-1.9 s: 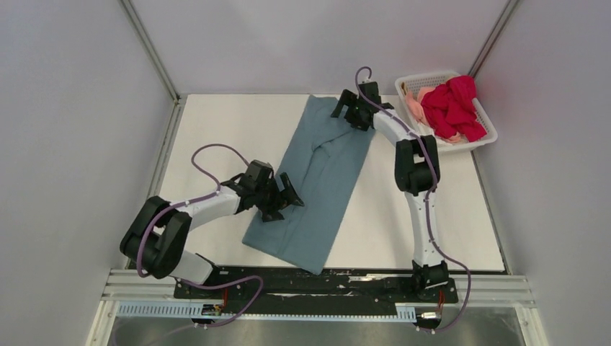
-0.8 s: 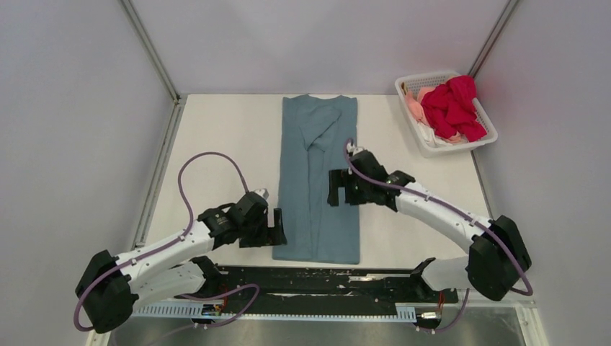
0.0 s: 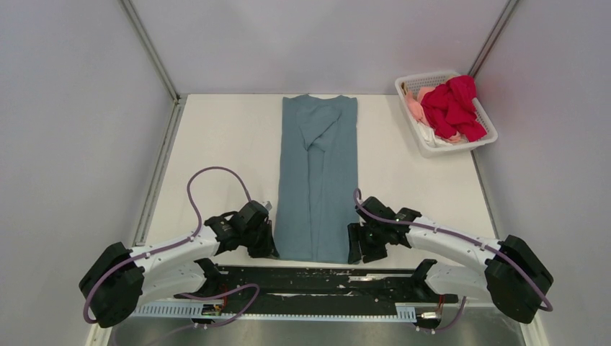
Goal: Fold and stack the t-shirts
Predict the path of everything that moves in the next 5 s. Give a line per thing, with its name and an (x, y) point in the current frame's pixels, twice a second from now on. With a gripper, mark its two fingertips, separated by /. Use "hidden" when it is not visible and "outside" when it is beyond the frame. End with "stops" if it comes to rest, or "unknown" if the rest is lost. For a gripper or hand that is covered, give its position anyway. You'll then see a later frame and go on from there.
blue-grey t-shirt: (318, 180) (318, 179) (319, 157) (319, 151) (320, 148) (320, 148) (320, 148) (320, 148) (320, 148) (317, 164) (312, 185)
robot's left gripper: (278, 256)/(278, 256) (280, 250)/(280, 250) (287, 186)/(287, 186) (287, 158)/(287, 158) (288, 149)/(288, 149) (273, 155)/(294, 147) (271, 191)/(287, 183) (281, 192)/(286, 189) (284, 192)/(284, 192) (280, 205)/(280, 205) (268, 223)/(268, 223)
robot's right gripper: (350, 262)/(364, 261) (352, 255)/(353, 254) (346, 188)/(347, 188) (350, 159)/(351, 159) (351, 154)/(352, 154) (342, 150)/(365, 154) (349, 188)/(366, 194) (349, 194)/(360, 197) (352, 196)/(357, 198) (351, 212)/(352, 212) (348, 238)/(349, 237)

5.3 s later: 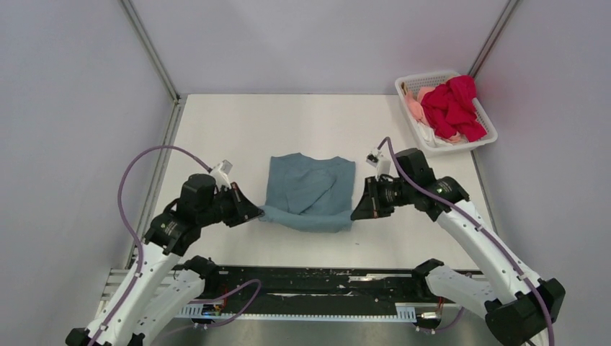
blue-grey t-shirt: (309, 193) (309, 189) (309, 187) (309, 184) (309, 183) (309, 182) (308, 182) (306, 185) (306, 185) (310, 184) (294, 166)
robot's left gripper: (263, 212)/(263, 212) (267, 165)/(267, 165) (273, 153)/(273, 153) (264, 150)/(283, 139) (282, 147)/(299, 137) (281, 155)/(297, 144) (263, 150)/(282, 140) (279, 208)/(298, 200) (258, 199)/(279, 190) (267, 192)/(276, 186) (269, 165)/(269, 165)
robot's right gripper: (352, 217)/(353, 217) (358, 180)/(359, 181) (357, 168)/(358, 169) (347, 152)/(365, 159) (329, 154)/(348, 160) (326, 157)/(344, 164) (329, 161)/(350, 163) (328, 205)/(347, 209) (336, 196)/(357, 198) (344, 195)/(366, 198) (352, 192)/(375, 196)

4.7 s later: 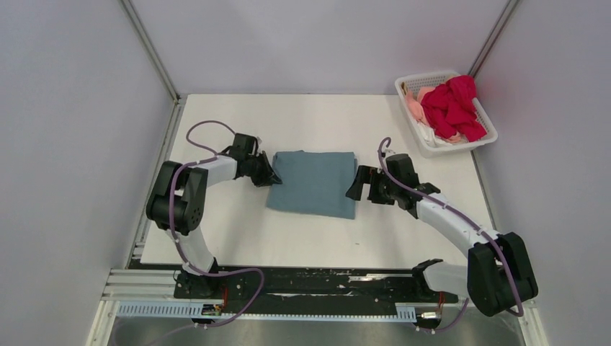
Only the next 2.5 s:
blue-grey t-shirt: (312, 184) (277, 151) (219, 123) stops
robot's left gripper: (280, 183)/(280, 183) (245, 144)/(245, 144) (189, 121)/(189, 121) (189, 116)/(189, 116) (177, 112)/(197, 102) (226, 144)/(251, 136)
robot's right gripper: (347, 194)/(370, 197) (355, 190)/(379, 193) (362, 185)/(387, 190) (363, 186)/(388, 190) (369, 180)/(395, 185) (368, 182)/(394, 189)

